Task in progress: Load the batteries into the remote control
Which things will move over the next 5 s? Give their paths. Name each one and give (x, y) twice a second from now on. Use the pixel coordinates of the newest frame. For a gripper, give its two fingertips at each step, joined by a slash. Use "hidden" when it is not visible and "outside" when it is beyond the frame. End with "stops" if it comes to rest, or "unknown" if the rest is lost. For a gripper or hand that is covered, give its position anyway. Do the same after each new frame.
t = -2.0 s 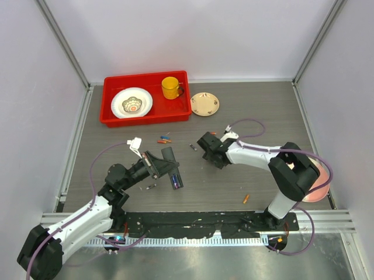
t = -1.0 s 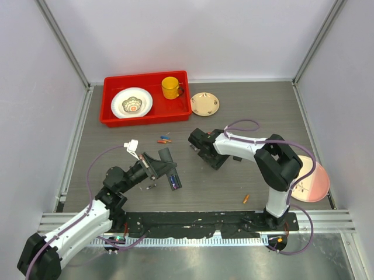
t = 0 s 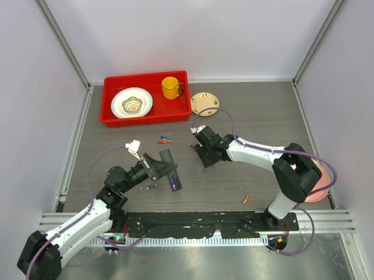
black remote control: (171, 170) (171, 170) (171, 169) (172, 169) (175, 166) (177, 163) (176, 161) (174, 160) stops
green battery: hidden hidden hidden hidden hidden (192, 162) (187, 165) (183, 169) stops
robot's left gripper: (176, 165)/(176, 164) (176, 165)/(176, 164) (176, 164)/(177, 164) (177, 164)/(178, 164) (180, 160)/(180, 160) (183, 157)/(183, 157) (181, 154)/(181, 154) stops
robot's right gripper: (205, 163)/(213, 159) (209, 163)/(215, 160) (210, 165)/(212, 163) (211, 166)/(213, 165) (202, 161)/(204, 160) (195, 166)/(197, 165) (184, 177)/(186, 176) (184, 178)/(186, 177) (182, 176)/(184, 175) (182, 174)/(184, 173) (185, 170)/(187, 169)

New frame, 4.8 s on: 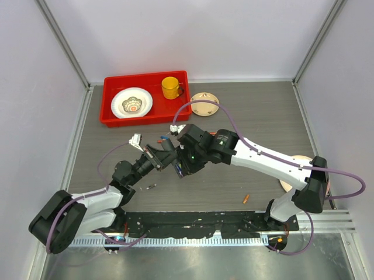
robot's right gripper: (184, 171)/(186, 170) (187, 169)/(188, 168) (186, 169)/(187, 168) (184, 170)/(186, 168) (184, 167)/(187, 166) (184, 167)/(189, 164) (182, 166)/(190, 161) (178, 164)/(186, 160) (183, 159)/(192, 154) (190, 167)/(200, 160) (186, 173)/(192, 166)

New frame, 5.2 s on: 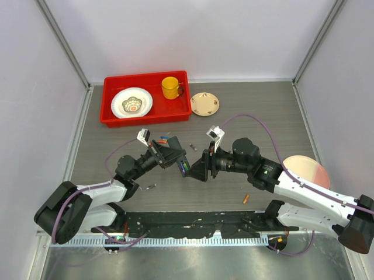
robot's right gripper: (186, 173)/(191, 166) (185, 174)/(191, 168) (185, 173)/(190, 168) (185, 172)/(190, 167) (185, 171)/(189, 167) (184, 170)/(187, 168) (184, 168)/(186, 167) (183, 168)/(185, 167) (183, 163)/(187, 162) (183, 167)/(186, 166) (183, 169)/(184, 169)

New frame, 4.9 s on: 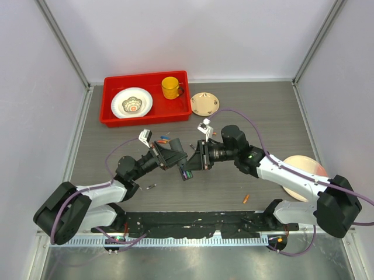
black remote control: (181, 159) (180, 159) (179, 162) (178, 164) (179, 165) (180, 166) (180, 166) (181, 166) (182, 161) (184, 155) (188, 154)
green battery: (189, 173) (187, 172) (185, 175) (184, 177) (184, 177) (185, 178) (186, 178) (186, 178) (188, 173) (191, 166) (196, 164)
black battery cover: hidden (237, 157) (237, 157) (237, 157) (237, 157) (237, 156) (237, 156) (237, 156) (236, 157) (222, 158) (213, 163)
robot's left gripper: (186, 154)/(186, 154) (185, 154)/(185, 153) (184, 157)/(184, 157) (183, 160)/(184, 159) (184, 161)/(184, 160) (185, 162)/(185, 161) (186, 161)/(186, 161) (187, 161)/(187, 161) (187, 157)/(187, 156) (189, 147)/(189, 147) (194, 149)/(195, 148)
robot's right gripper: (183, 169)/(184, 169) (191, 155)/(199, 152) (222, 157)/(239, 158) (230, 155)/(245, 158) (232, 153)/(243, 156) (234, 153)/(243, 156) (232, 153)/(243, 156) (235, 154)/(243, 156) (235, 161)/(243, 162) (215, 159)/(224, 157) (205, 166)/(213, 161)

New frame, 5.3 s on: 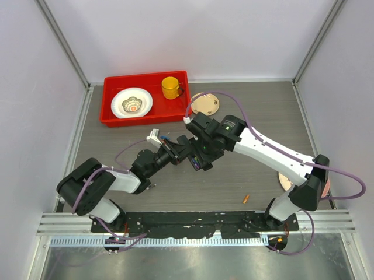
black remote control: (191, 153) (192, 153) (192, 153) (192, 154) (192, 154) (192, 156) (192, 156) (193, 157) (194, 158) stops
robot's left gripper: (194, 148)/(194, 147) (194, 148)/(195, 147) (195, 149)/(195, 148) (195, 149)/(195, 148) (195, 149)/(195, 148) (195, 150)/(195, 148) (196, 151)/(197, 150) (197, 152)/(197, 151) (198, 153)/(198, 152) (200, 154)/(200, 153) (201, 153)/(201, 152)

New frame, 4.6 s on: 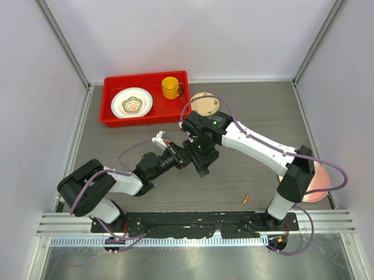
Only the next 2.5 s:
black remote control: (196, 158) (197, 158) (192, 152) (180, 141) (177, 154) (174, 159)
black battery cover: (203, 171) (204, 171) (198, 165) (183, 153) (176, 166) (175, 172)
robot's left gripper: (200, 154)/(201, 153) (201, 153)/(201, 152) (199, 149)/(200, 149) (174, 140)/(177, 140) (173, 158)/(175, 159) (171, 154)/(189, 161)
robot's right gripper: (199, 169)/(207, 165) (200, 167)/(207, 164) (197, 161)/(207, 156) (218, 164)/(228, 161) (219, 160)/(231, 158) (223, 161)/(238, 158)

